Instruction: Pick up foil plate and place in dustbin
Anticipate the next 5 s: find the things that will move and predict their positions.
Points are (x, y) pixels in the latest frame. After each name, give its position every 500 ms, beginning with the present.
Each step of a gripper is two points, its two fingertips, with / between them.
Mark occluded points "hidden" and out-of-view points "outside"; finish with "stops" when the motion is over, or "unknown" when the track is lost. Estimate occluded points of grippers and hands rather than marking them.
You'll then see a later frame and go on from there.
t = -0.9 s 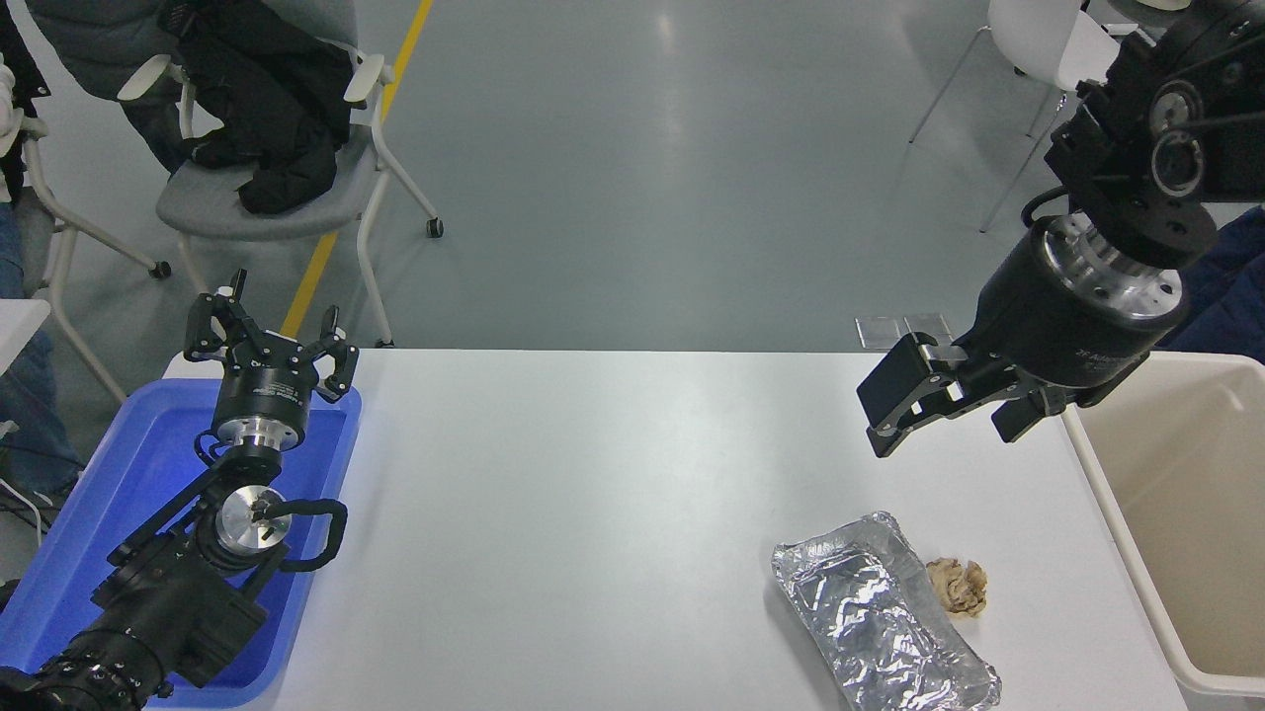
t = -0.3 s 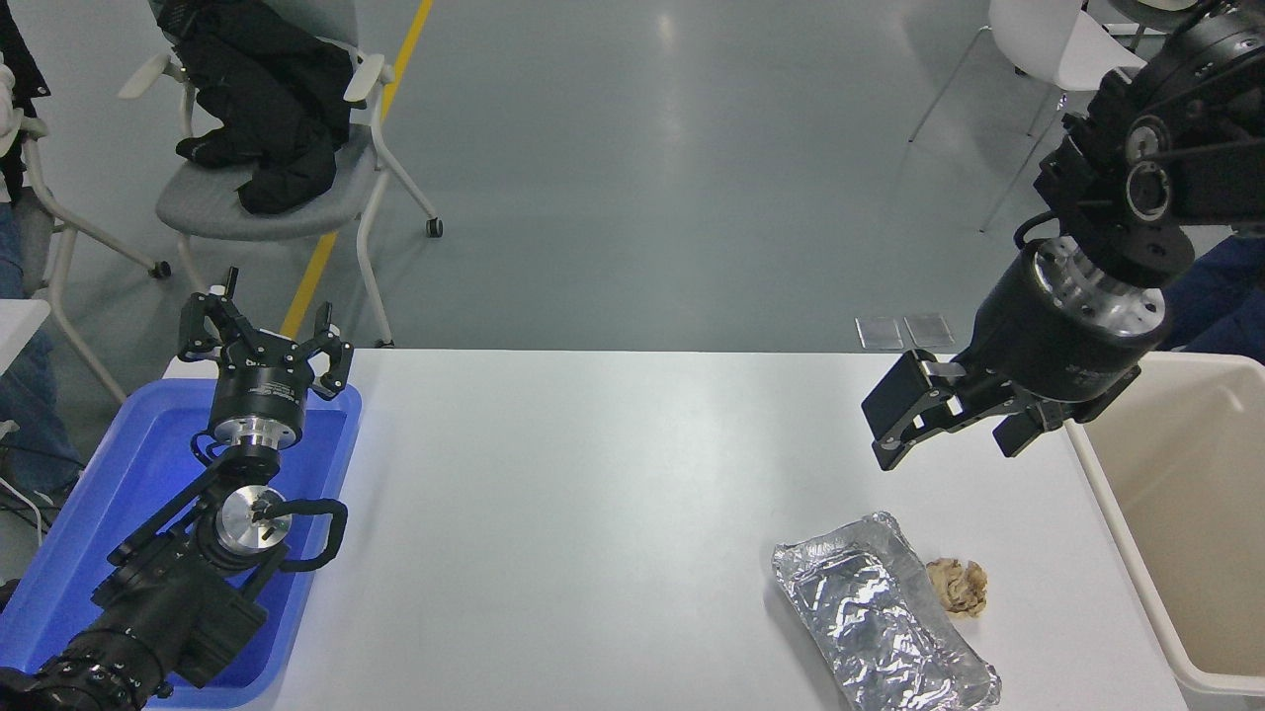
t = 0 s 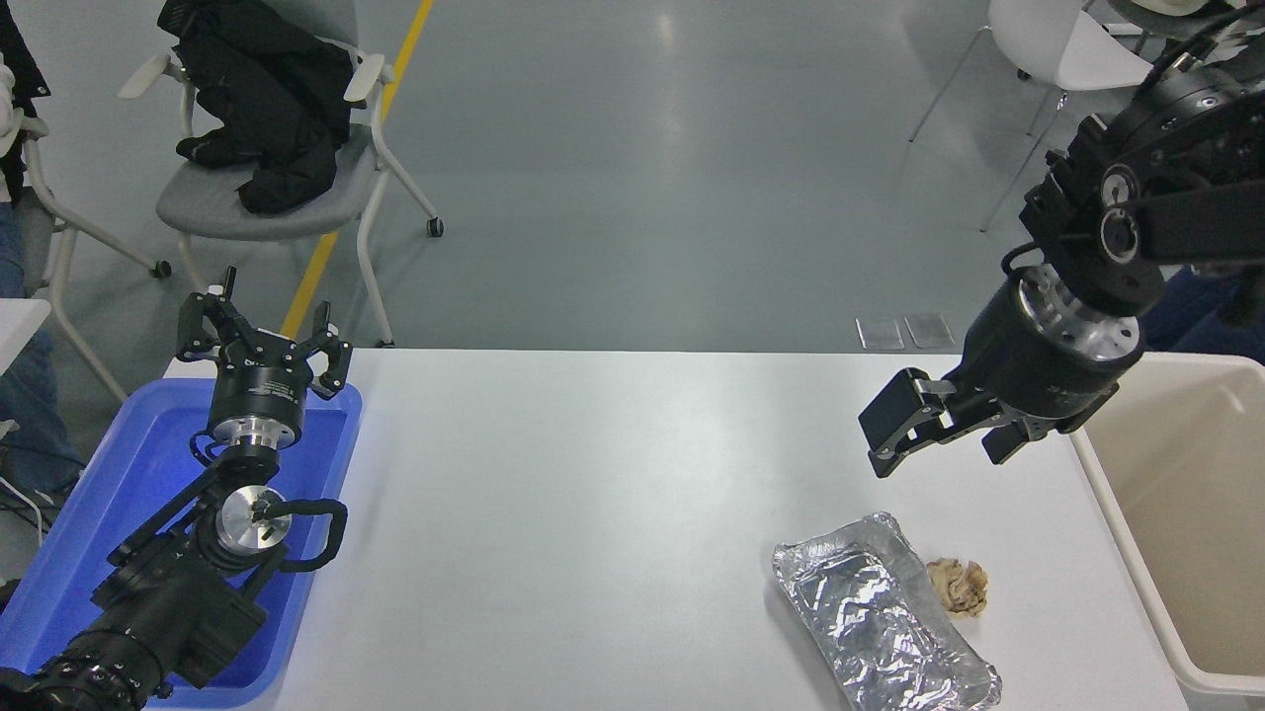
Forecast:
silver foil tray: (882, 620) (882, 620) (882, 620) (882, 620) (882, 620) (882, 620) (878, 621) (864, 624) (880, 610) (975, 547) (1056, 484)
robot's right gripper: (888, 462)/(993, 451) (963, 515)/(1058, 510) (989, 593)/(1070, 587) (962, 633)/(1037, 628) (931, 632)/(1002, 624) (910, 630)/(963, 624) (903, 634)/(934, 630) (914, 634)/(914, 634) (927, 608)/(927, 608) (1021, 539)/(1021, 539) (1135, 443)/(1135, 443)

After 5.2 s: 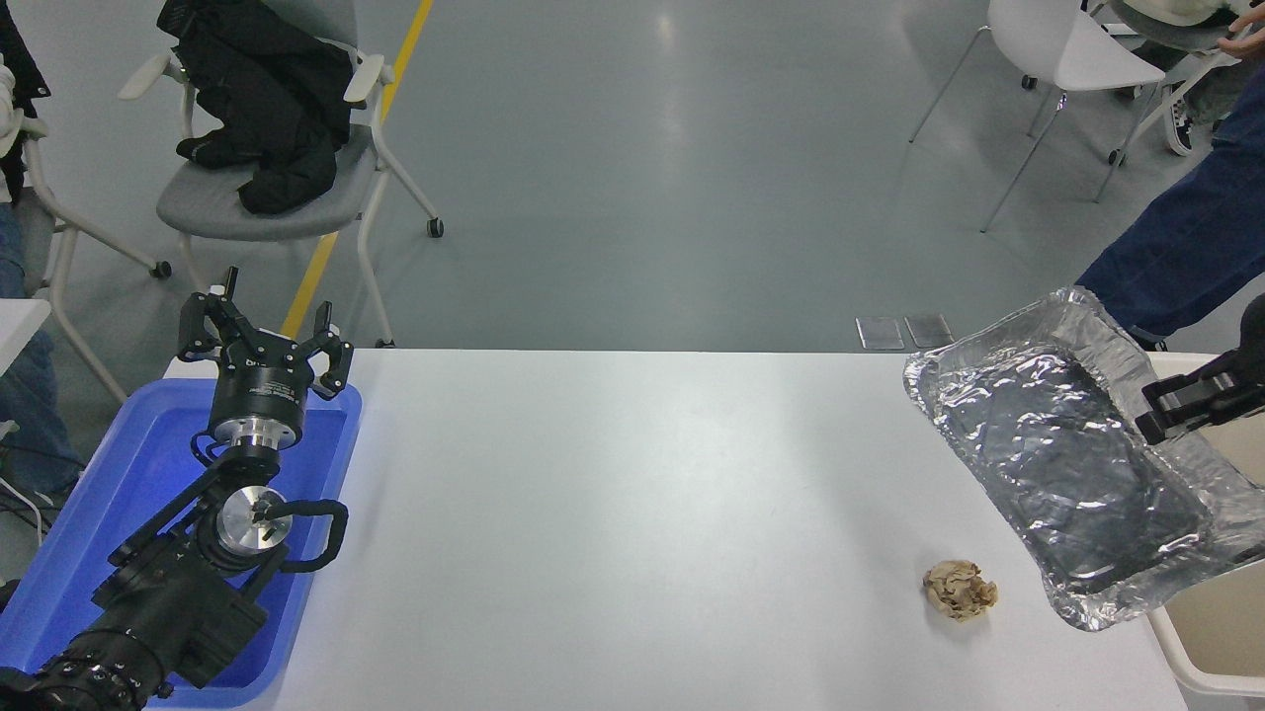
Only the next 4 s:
silver foil tray: (1085, 458) (1130, 411) (1237, 399) (1255, 445) (1219, 481) hidden hidden hidden hidden
robot's right gripper: (1155, 427)/(1155, 427) (1220, 388)/(1220, 388) outside outside outside (1219, 475)/outside (1127, 382)/(1218, 395) (976, 392)/(1057, 406) (886, 429)/(978, 432)

